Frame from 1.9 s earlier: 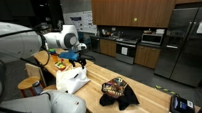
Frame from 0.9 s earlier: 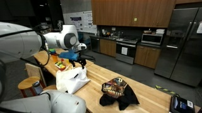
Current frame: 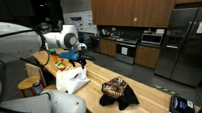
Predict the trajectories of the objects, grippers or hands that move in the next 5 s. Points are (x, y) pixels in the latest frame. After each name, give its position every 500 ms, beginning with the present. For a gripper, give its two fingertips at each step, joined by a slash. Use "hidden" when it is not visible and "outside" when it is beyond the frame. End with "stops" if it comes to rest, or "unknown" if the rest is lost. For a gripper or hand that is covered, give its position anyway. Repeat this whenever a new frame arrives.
gripper: (83, 69)/(75, 67) (83, 69)/(75, 67) (83, 69)/(74, 67) (78, 67)/(68, 68) (80, 70)/(72, 70) (79, 70)/(71, 71) (79, 70)/(71, 69) (76, 73)/(69, 72) (78, 77)/(70, 76) (78, 74)/(71, 73) (79, 78)/(73, 77)

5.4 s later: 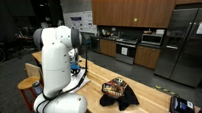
white cloth: (76, 80) (78, 78) (83, 72) (91, 74) (91, 79) (99, 79) (106, 83) (107, 85) (116, 91) (120, 95) (123, 97)
gripper: (77, 77)/(74, 77) (74, 71)/(73, 71) (80, 59)/(80, 59) (88, 57)/(88, 57) (87, 58)/(87, 57) (104, 59)/(103, 58) (115, 61)/(115, 61) (115, 61)/(115, 61) (139, 73)/(139, 73) (155, 100)/(154, 99) (153, 98)/(153, 97)

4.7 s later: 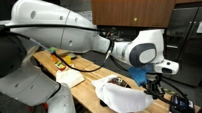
white cloth: (121, 96) (125, 98) (128, 100) (128, 101) (124, 101) (120, 100) stops
black printed t-shirt: (120, 94) (122, 94) (124, 95) stops
gripper: (155, 99)/(155, 99) (154, 94)/(154, 93) (193, 106)/(192, 106) outside outside outside outside (166, 105)/(158, 93) (135, 103)/(127, 93) (132, 104)/(124, 94) (132, 104)/(124, 94)

